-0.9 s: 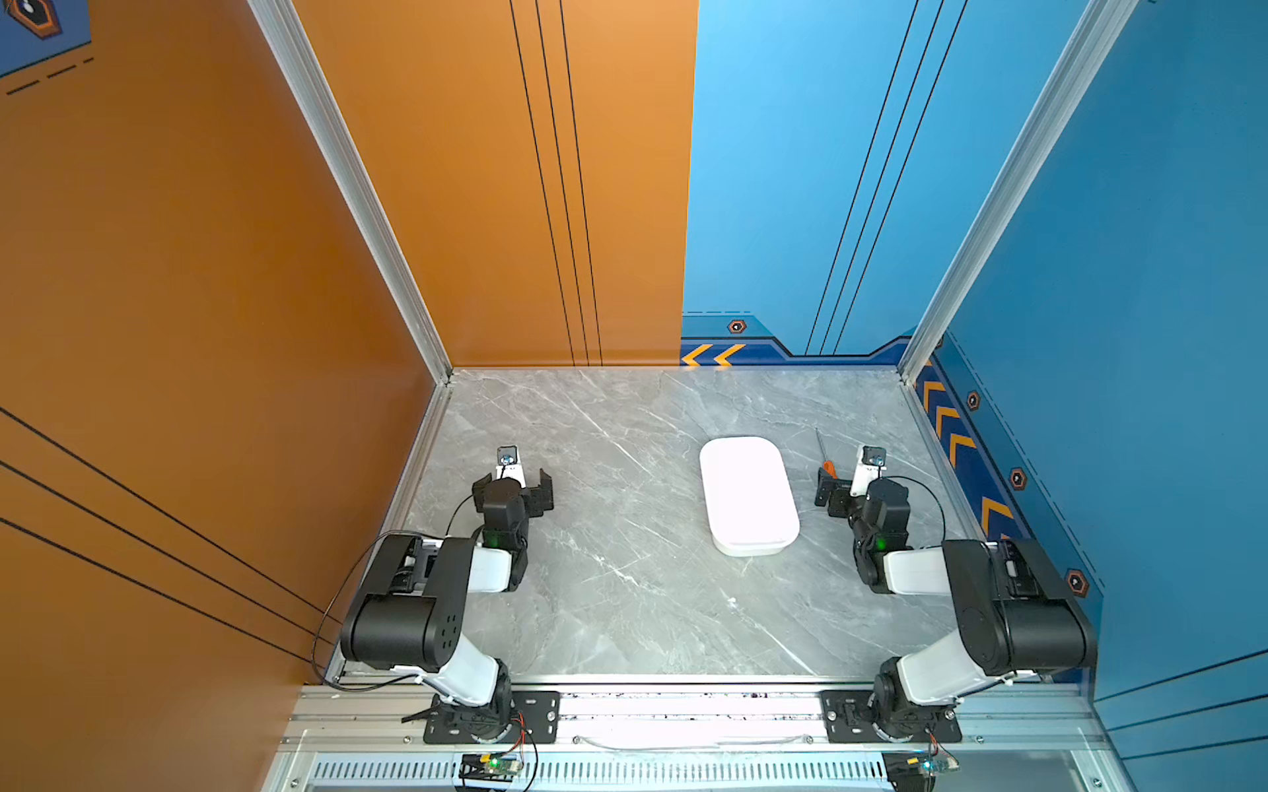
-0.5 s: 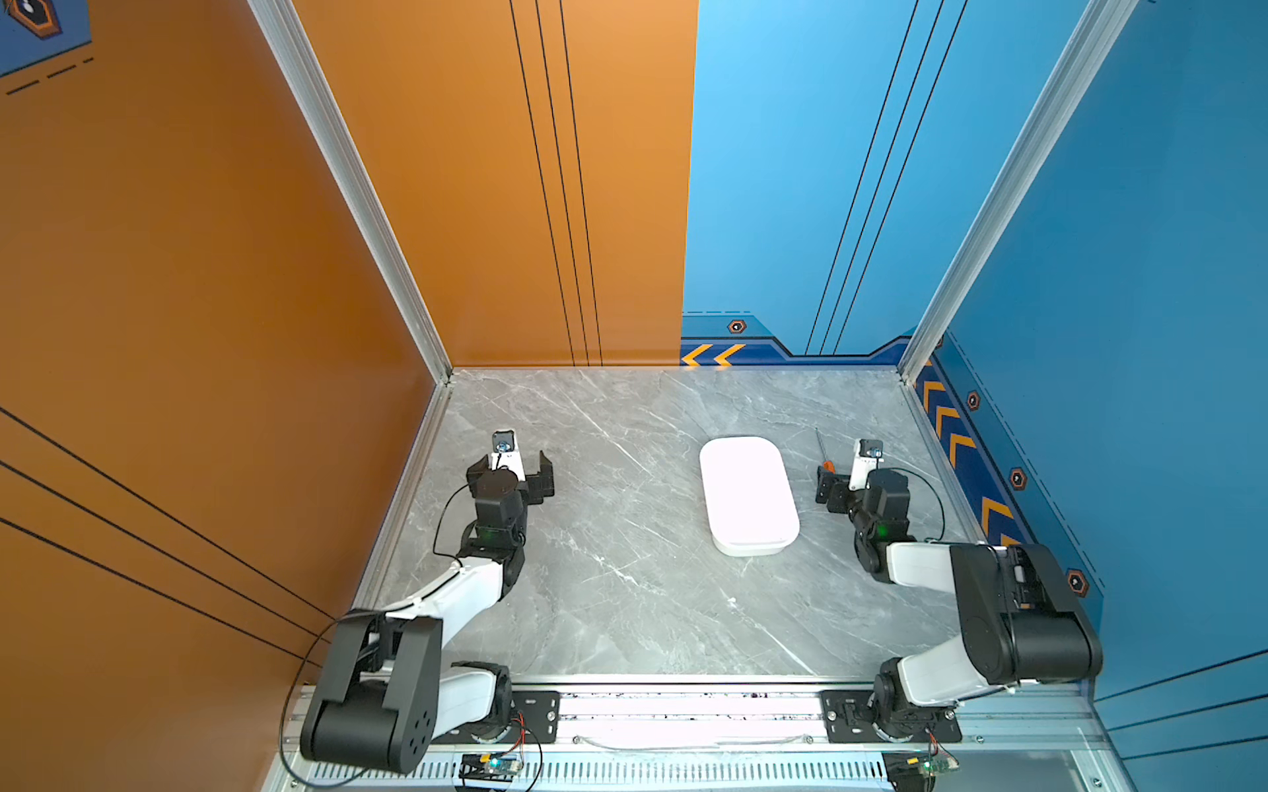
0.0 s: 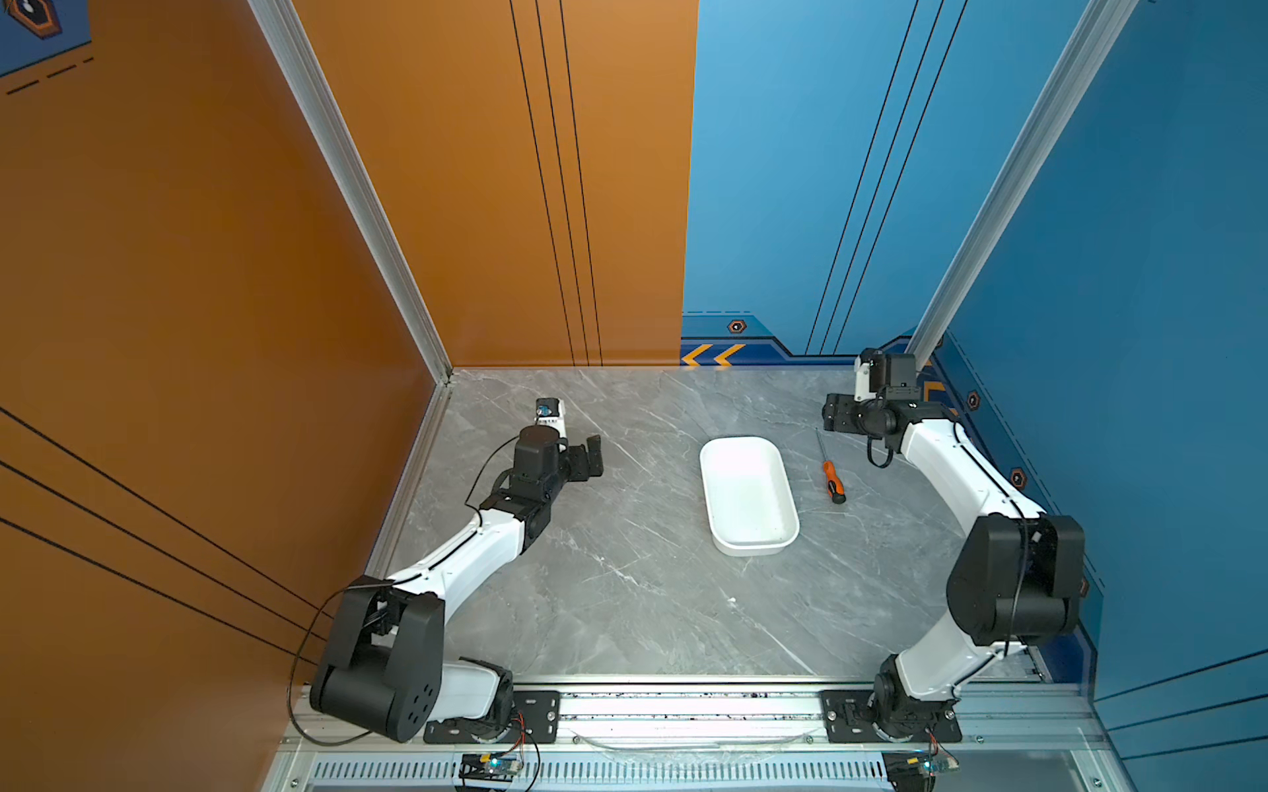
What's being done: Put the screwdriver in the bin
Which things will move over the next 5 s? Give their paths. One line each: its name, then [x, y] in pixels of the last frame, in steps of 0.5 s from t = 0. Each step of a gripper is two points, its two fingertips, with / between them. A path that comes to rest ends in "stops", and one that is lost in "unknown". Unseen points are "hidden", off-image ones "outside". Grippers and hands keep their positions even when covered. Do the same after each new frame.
orange-handled screwdriver: [830, 469] [830, 469] [830, 469] [830, 469] [827, 469] [814, 456] [767, 461] [745, 482] [743, 484] [745, 488] [745, 496]
left gripper: [553, 440]/[596, 438] [573, 451]/[610, 449] [573, 453]/[610, 451] [572, 456]/[609, 455] [571, 457]/[607, 457] [571, 458]/[606, 458] [571, 460]/[606, 460] stops
right gripper: [826, 402]/[868, 404] [826, 475]/[864, 477] [820, 481]/[856, 481] [822, 481]/[847, 481] [820, 481]/[839, 481] [808, 468]/[826, 468] [761, 473]/[779, 473] [741, 496]/[758, 494] [739, 498]/[757, 496] [741, 502]/[759, 500] [740, 511]/[759, 509]

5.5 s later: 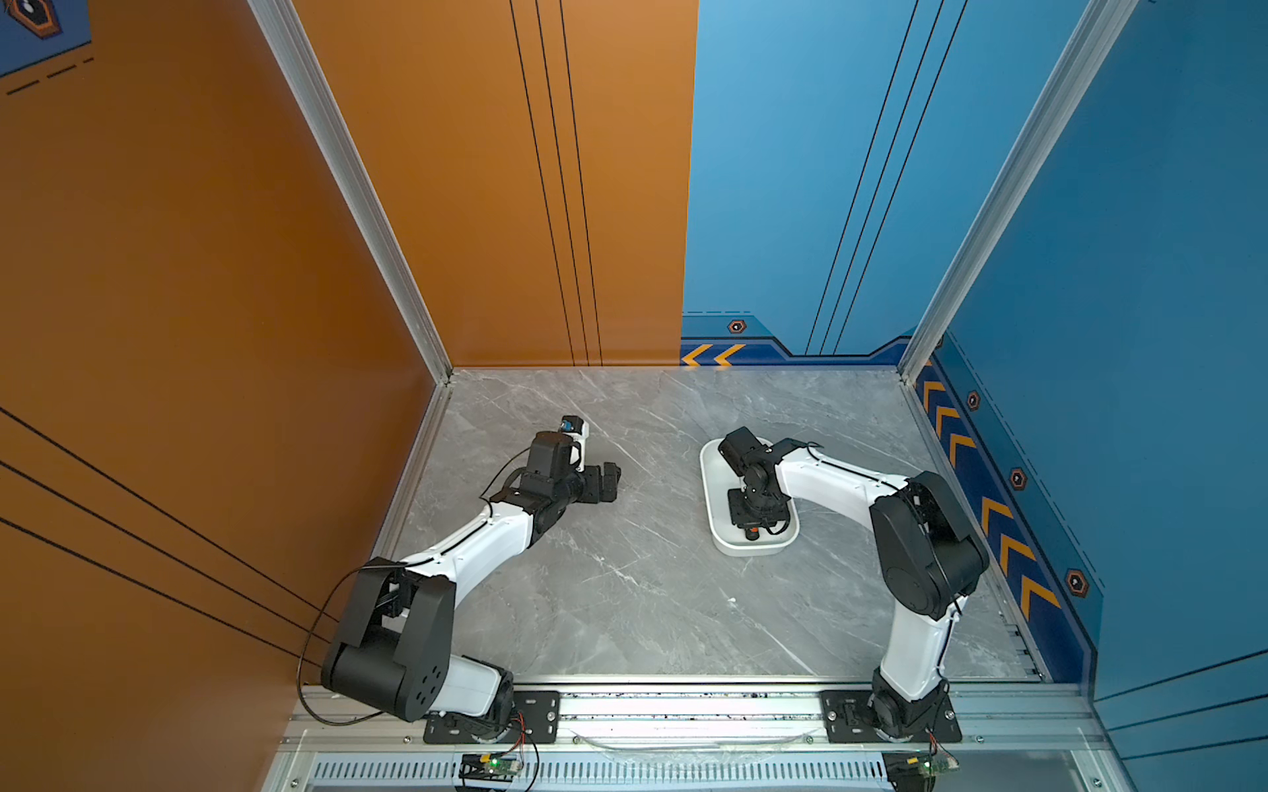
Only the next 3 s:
left gripper: [578, 465]/[614, 465] [578, 465]/[614, 465] [505, 448]/[553, 448] [472, 448]/[524, 442] [481, 464]/[534, 460] [489, 474]/[544, 471] [491, 477]/[547, 473]
right gripper: [739, 519]/[759, 517] [733, 513]/[771, 511] [843, 491]/[886, 500] [843, 479]/[893, 490] [829, 468]/[881, 477] stops

